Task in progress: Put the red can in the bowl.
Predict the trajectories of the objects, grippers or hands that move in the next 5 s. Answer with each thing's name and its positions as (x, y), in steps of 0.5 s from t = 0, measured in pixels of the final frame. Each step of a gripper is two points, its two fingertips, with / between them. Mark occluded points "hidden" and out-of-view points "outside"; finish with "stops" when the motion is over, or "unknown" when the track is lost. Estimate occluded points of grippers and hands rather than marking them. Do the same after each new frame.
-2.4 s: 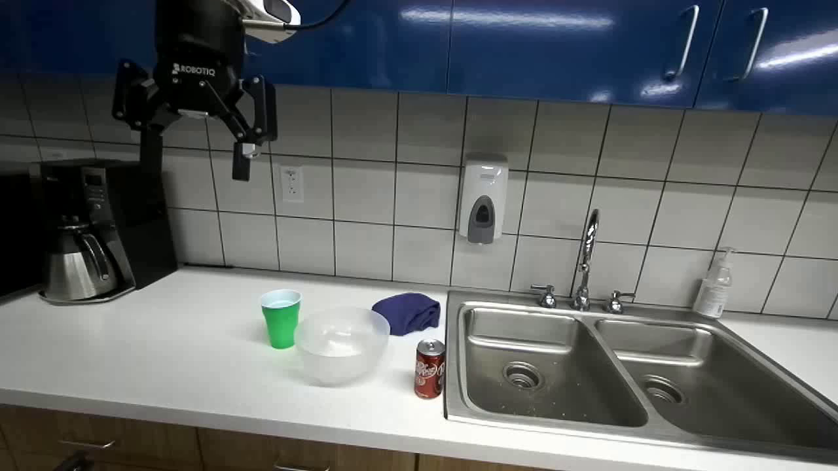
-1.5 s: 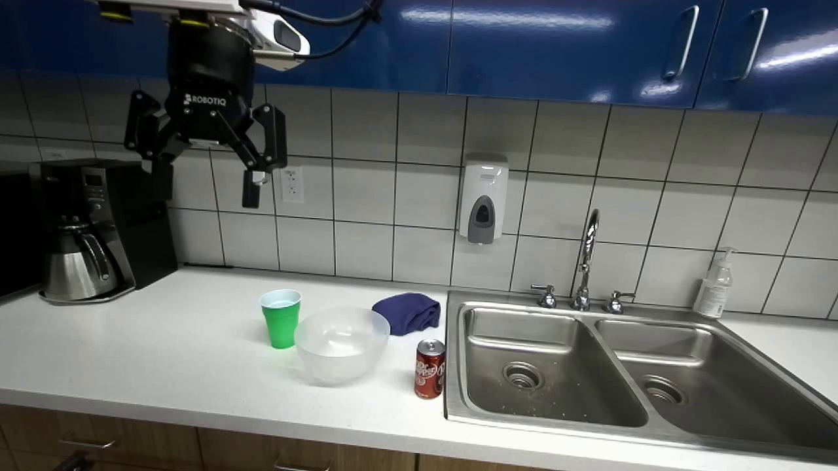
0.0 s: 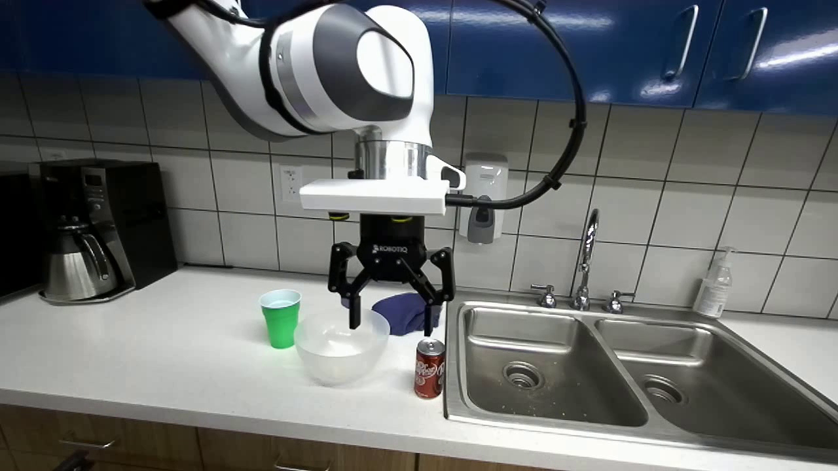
red soda can: (429, 369) (429, 369) (429, 369) (429, 369) (429, 369) (429, 369) (429, 369) (429, 369) (429, 369) (432, 369) (437, 342)
gripper: (427, 333)/(358, 328) (450, 332)/(392, 327) (475, 336)/(423, 334) (481, 337)/(433, 336) (466, 333)/(421, 332) (457, 342)/(412, 341) (455, 350)/(411, 350) (452, 356)/(409, 356) (450, 362)/(407, 362) (446, 367)/(417, 367) (457, 348)/(428, 349)

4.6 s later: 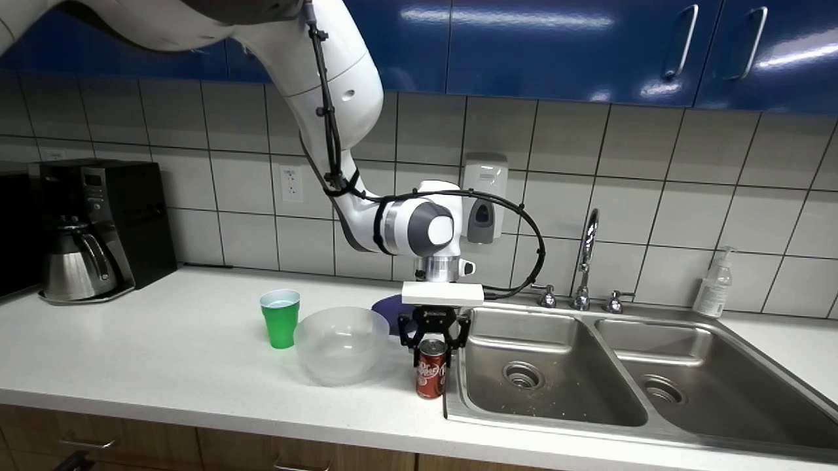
red soda can: (432, 369) (438, 335) (432, 302) (394, 284) (354, 287) (335, 311) (336, 328) (339, 339) (343, 347) stops
gripper: (447, 367)/(418, 367) (459, 340)/(430, 341) (451, 298)/(423, 300) (408, 276)/(380, 276) (369, 283)/(341, 283) (350, 308)/(321, 309) (351, 323)/(322, 327) (353, 334)/(325, 339) (356, 343)/(328, 349) (368, 334)/(327, 342) (383, 313)/(340, 320)

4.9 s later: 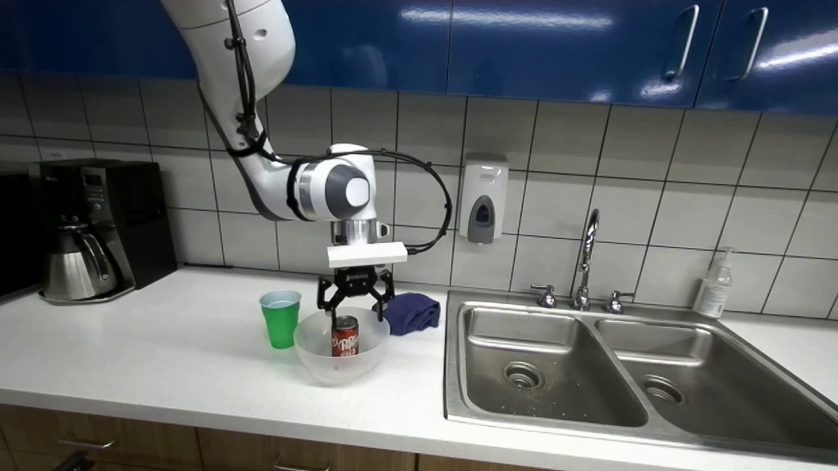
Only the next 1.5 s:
gripper: (378, 320)/(337, 328) (390, 298)/(345, 302) (392, 291)/(343, 294) (379, 289)/(326, 291)

